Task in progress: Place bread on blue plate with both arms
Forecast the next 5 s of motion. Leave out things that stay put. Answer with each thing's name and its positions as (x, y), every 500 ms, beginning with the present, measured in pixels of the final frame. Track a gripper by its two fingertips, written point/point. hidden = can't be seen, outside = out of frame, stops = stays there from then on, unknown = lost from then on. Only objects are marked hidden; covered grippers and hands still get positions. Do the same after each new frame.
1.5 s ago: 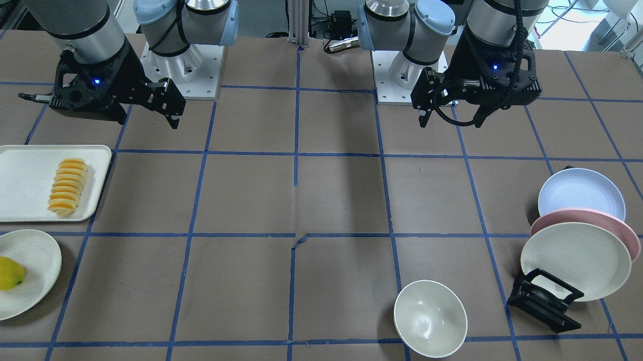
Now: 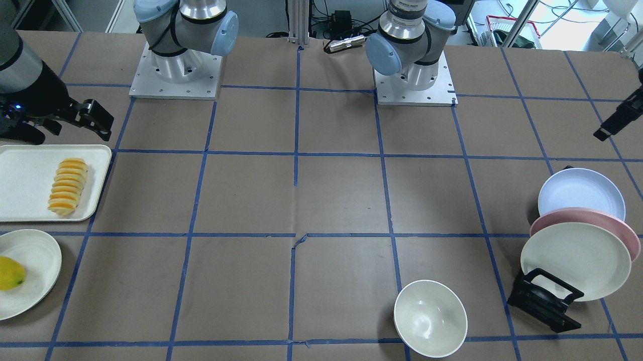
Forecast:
ridged yellow bread: (67, 187) (67, 187) (67, 187) (67, 187) (66, 187) (64, 187) (65, 189) (69, 191) (73, 194) (82, 195) (93, 195)
blue plate: (582, 200) (582, 200) (582, 200) (582, 200) (582, 200) (582, 200) (580, 189) (577, 167) (575, 145) (508, 161) (415, 194)
robot's left gripper: (624, 114)/(598, 137) (630, 129)/(615, 154) (629, 152)/(615, 175) (620, 170)/(607, 192) (608, 173)/(598, 190) (601, 181)/(598, 187) (602, 184)/(602, 184) (609, 168)/(609, 168) (612, 126)/(612, 126) (546, 114)/(546, 114) (450, 172)/(450, 172)
robot's right gripper: (109, 138)/(62, 133) (67, 156)/(20, 157) (72, 169)/(30, 173) (75, 182)/(39, 179) (82, 185)/(46, 180) (86, 185)/(55, 181) (63, 182)/(56, 181) (51, 184)/(44, 183) (67, 188)/(61, 188) (101, 189)/(95, 188) (108, 189)/(102, 187)

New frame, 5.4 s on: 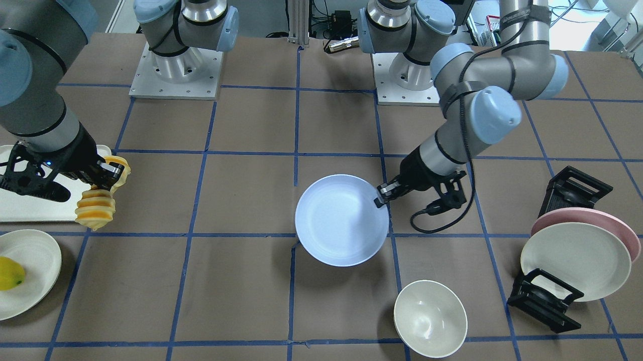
ridged yellow bread: (101, 195) (115, 196) (128, 198) (172, 205) (247, 219) (287, 225) (298, 226) (296, 223) stops
blue plate: (342, 220) (323, 219) (305, 218) (296, 218) stops
robot's left gripper: (379, 203)/(379, 203) (337, 204)/(337, 204) (335, 210)/(326, 211) (373, 210)/(341, 213) (436, 167)/(391, 165) (459, 131)/(409, 126) stops
robot's right gripper: (109, 189)/(104, 188) (111, 189)/(106, 188) (119, 190)/(114, 189) (177, 197)/(172, 196) (258, 207)/(253, 207) (292, 217)/(288, 216) (303, 214)/(299, 214) (311, 214)/(292, 212) (318, 213)/(283, 208) (312, 210)/(275, 203) (251, 196)/(207, 194)

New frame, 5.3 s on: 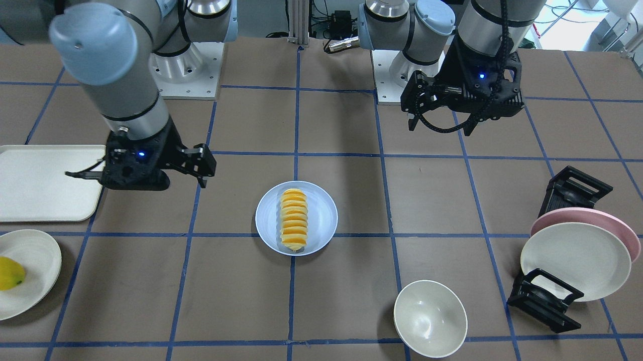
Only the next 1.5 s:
robot's right gripper: (205, 184)/(157, 183) (160, 151)/(111, 147) (171, 135)/(121, 132) (178, 133)/(128, 131)

